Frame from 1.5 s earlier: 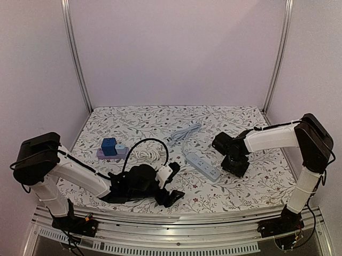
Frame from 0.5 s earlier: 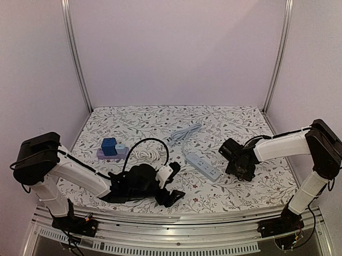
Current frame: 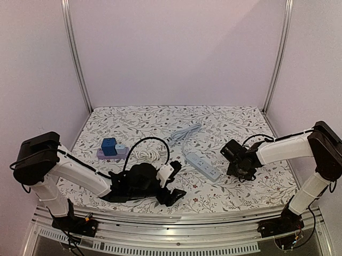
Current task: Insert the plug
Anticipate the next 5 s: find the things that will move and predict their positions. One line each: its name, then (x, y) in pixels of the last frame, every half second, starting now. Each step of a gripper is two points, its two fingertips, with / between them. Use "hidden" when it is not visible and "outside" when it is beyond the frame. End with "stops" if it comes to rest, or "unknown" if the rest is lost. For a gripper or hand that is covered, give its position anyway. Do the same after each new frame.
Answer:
pink plug adapter: hidden hidden hidden (210, 163) (195, 176) (187, 180) (184, 179) hidden (182, 172) (186, 160) (190, 153)
robot's left gripper: (174, 179)/(185, 192) (175, 179)/(186, 192) (175, 176)/(187, 190) (165, 156)/(176, 167) (176, 159)/(182, 165) (181, 171)/(184, 174) (182, 173)/(184, 175) (183, 176)/(184, 177) (183, 174)/(185, 175) (186, 153)/(190, 155) (190, 148)/(191, 154)
robot's right gripper: (233, 170)/(245, 173) (234, 170)/(243, 172) (231, 172)/(240, 172) (214, 164)/(223, 161) (193, 183)/(201, 175) (186, 186)/(193, 176) (182, 183)/(190, 173) (180, 183)/(187, 172) (178, 186)/(195, 165) (200, 162)/(223, 149) (217, 152)/(239, 145)

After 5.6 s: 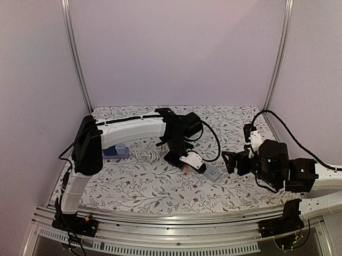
pink plug adapter: (184, 166) (192, 161) hidden hidden hidden (197, 163) (195, 166) (181, 160) (167, 158) (165, 153) (161, 156)
light blue power strip: (203, 166) (203, 166) (203, 166) (203, 166) (203, 166) (203, 166) (203, 166) (203, 166) (203, 166) (200, 169) (187, 180)
robot's left gripper: (185, 165)/(181, 169) (195, 158)/(190, 162) (200, 159)/(195, 163) (201, 158)/(197, 162) (200, 160)/(196, 164) (200, 160)/(195, 164) (195, 164)/(190, 168) (186, 158)/(182, 163) (167, 155)/(163, 161) (167, 150)/(164, 156) (165, 153)/(162, 160)
robot's right gripper: (222, 153)/(244, 147) (223, 154)/(244, 149) (225, 153)/(246, 148) (225, 153)/(245, 148) (225, 154)/(246, 149) (225, 154)/(246, 149) (225, 154)/(246, 149) (221, 156)/(241, 154) (196, 165)/(215, 159) (196, 168)/(205, 164) (181, 184)/(189, 178)

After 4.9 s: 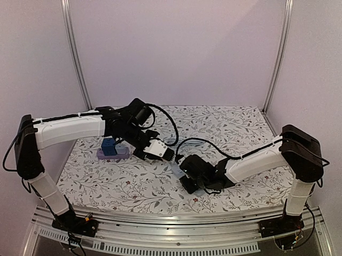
pink plug adapter: (161, 156) hidden (176, 178) (178, 179) (182, 181) (184, 181) stops
light blue power strip: (186, 179) (188, 187) stops
robot's left gripper: (165, 153)/(162, 160) (167, 158)/(163, 164) (177, 170)/(172, 175) (182, 180)/(177, 185) (184, 179)/(179, 183) (186, 180)/(181, 184) (186, 178)/(181, 182) (185, 179)/(180, 183) stops
robot's right gripper: (182, 183)/(190, 177) (181, 190)/(200, 178) (206, 161)/(227, 154) (214, 164)/(235, 158) stops

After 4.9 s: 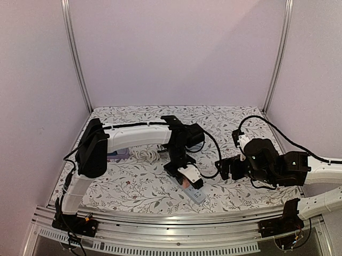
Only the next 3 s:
robot's left gripper: (186, 181)/(181, 185) (192, 181)/(174, 193) (194, 167)/(174, 184) (180, 130)/(177, 159) (139, 103)/(159, 116) (106, 126)/(127, 126) (81, 142)/(101, 138)
robot's right gripper: (216, 164)/(236, 157) (216, 162)/(237, 157) (217, 162)/(238, 156) (216, 154)/(237, 150) (214, 146)/(236, 144) (209, 148)/(231, 147) (222, 147)/(242, 149)

